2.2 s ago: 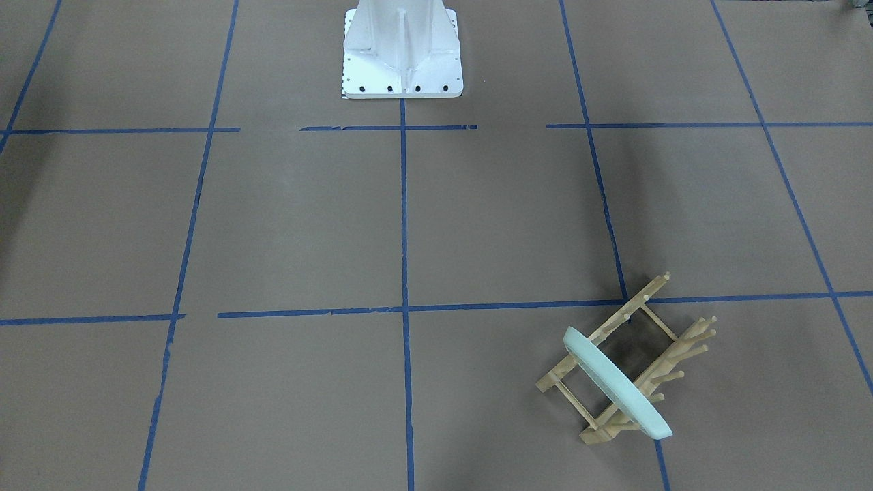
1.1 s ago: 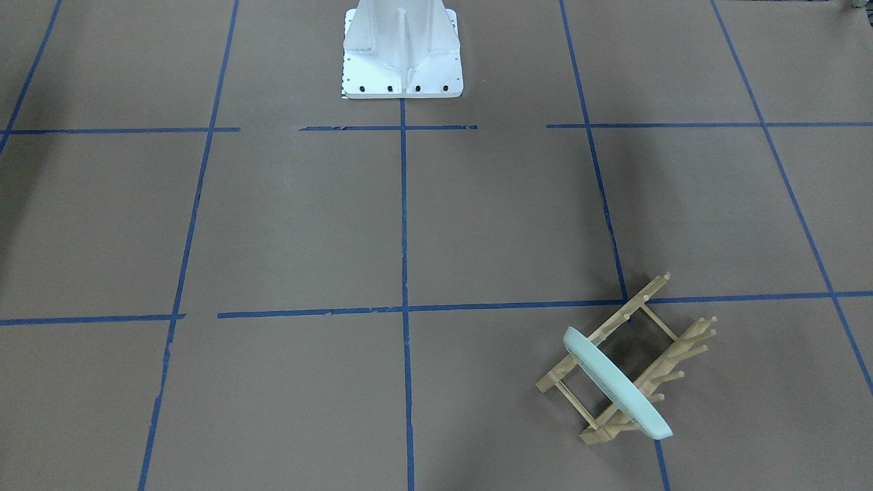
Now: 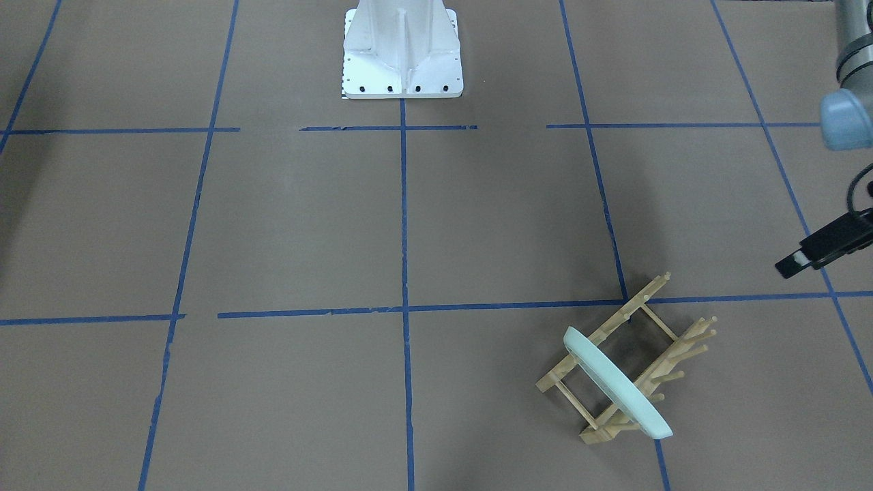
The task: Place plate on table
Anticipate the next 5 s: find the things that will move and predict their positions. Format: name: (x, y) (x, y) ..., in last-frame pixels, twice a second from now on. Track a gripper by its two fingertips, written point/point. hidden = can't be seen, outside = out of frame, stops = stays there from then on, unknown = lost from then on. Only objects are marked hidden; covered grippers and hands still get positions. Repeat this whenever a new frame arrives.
pale green plate: (617, 383) (617, 383) (617, 383) (617, 383) (617, 383) (617, 383) (623, 372) (635, 352) (597, 282) (554, 236) (511, 190)
robot's left gripper: (811, 266)/(783, 272) (716, 322)/(699, 330) (668, 360)/(657, 376) (646, 379)/(636, 398) (637, 391)/(628, 406) (627, 392)/(620, 404) (615, 395)/(615, 396) (638, 355)/(638, 355) (563, 268)/(562, 268) (493, 224)/(492, 225) (475, 208)/(474, 209)

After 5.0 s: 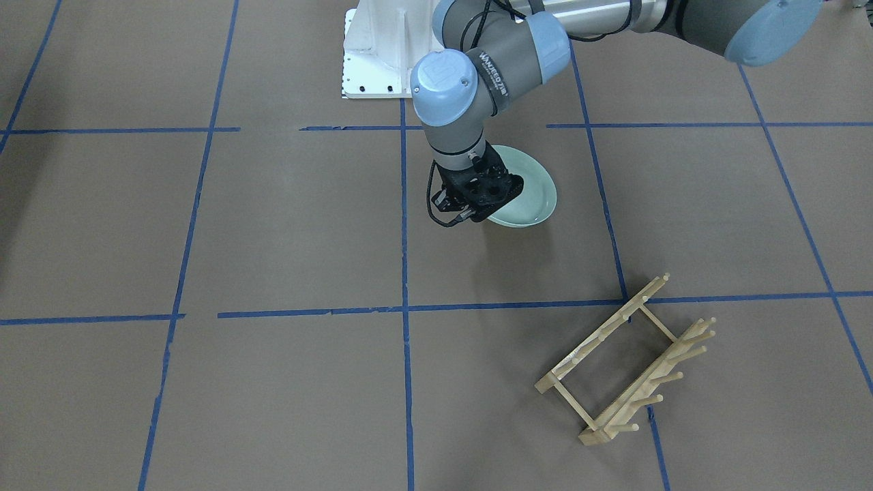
pale green plate: (509, 187) (509, 193) (509, 200) stops
robot's left gripper: (474, 208)/(473, 209) (460, 202)/(458, 203) (462, 212)/(461, 212) (474, 214)/(463, 220) (539, 236)/(489, 252) (791, 251)/(729, 254) outside outside outside outside outside

